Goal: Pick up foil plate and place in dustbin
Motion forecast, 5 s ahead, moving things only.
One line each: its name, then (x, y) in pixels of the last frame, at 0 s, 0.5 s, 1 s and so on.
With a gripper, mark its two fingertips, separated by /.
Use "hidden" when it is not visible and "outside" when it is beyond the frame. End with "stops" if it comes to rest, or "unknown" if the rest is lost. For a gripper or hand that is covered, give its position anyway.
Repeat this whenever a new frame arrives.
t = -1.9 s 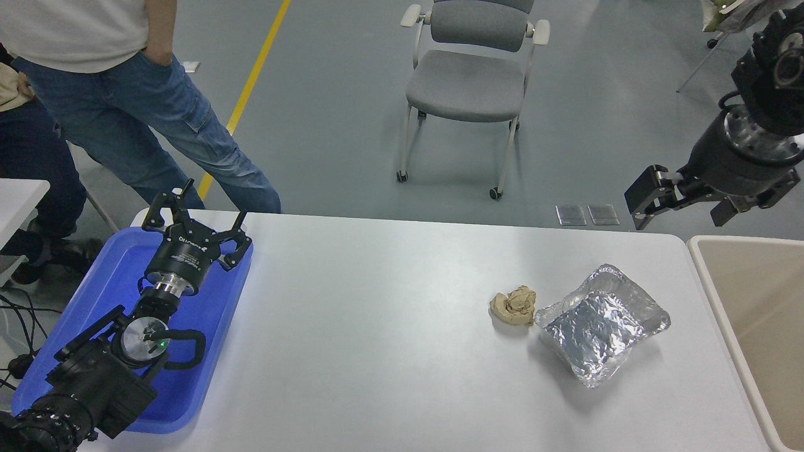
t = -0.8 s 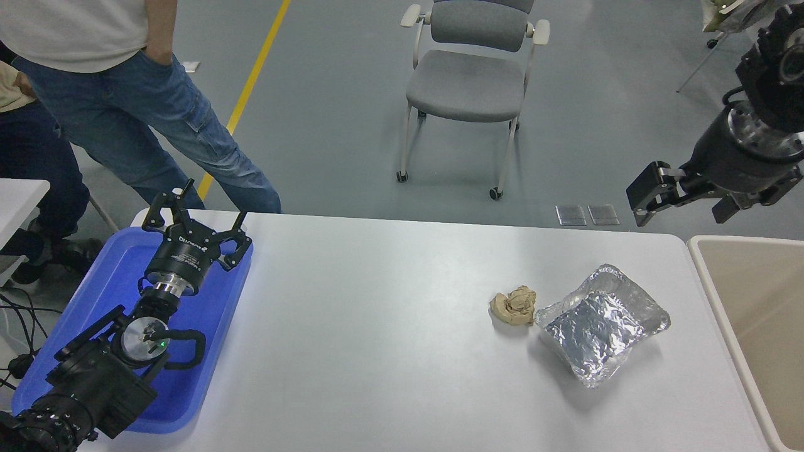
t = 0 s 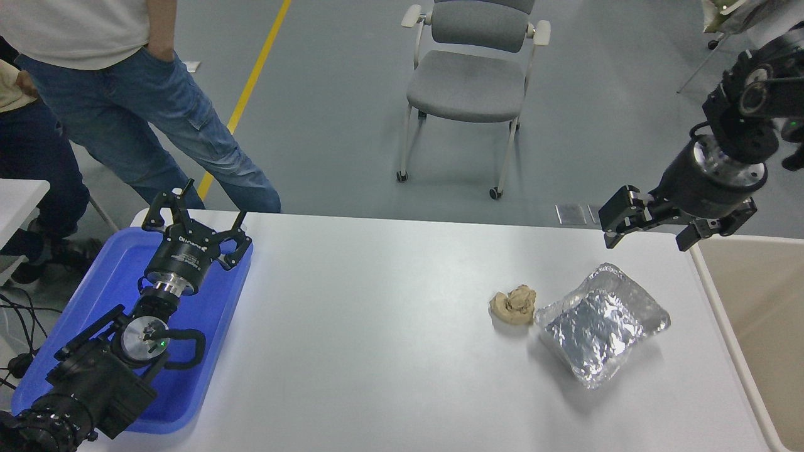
foil plate: (602, 324) (602, 324) (602, 324) (602, 324) (602, 324) (601, 324) (596, 328) (625, 301) (645, 226) (680, 161) (750, 171)
robot's right gripper: (615, 238)/(682, 240) (591, 284)/(649, 303) (596, 311)/(648, 336) (623, 337)/(666, 366) (618, 340)/(644, 361) (620, 359)/(620, 359) (614, 366)/(614, 366) (660, 338)/(660, 338) (686, 257)/(686, 257) (720, 185)/(720, 185) outside

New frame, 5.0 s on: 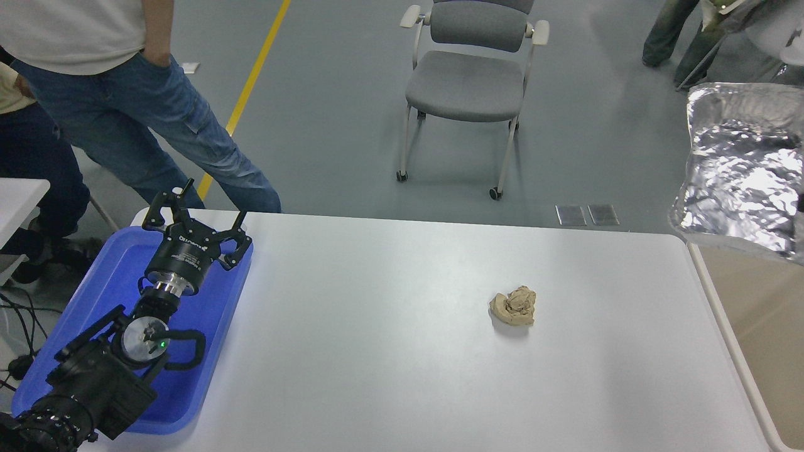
foil plate: (750, 171) hidden hidden hidden (796, 324) (793, 317) hidden hidden hidden hidden hidden
robot's right gripper: outside outside outside outside outside outside outside outside (763, 319)/outside (693, 299)/(762, 316) (628, 235)/(695, 236)

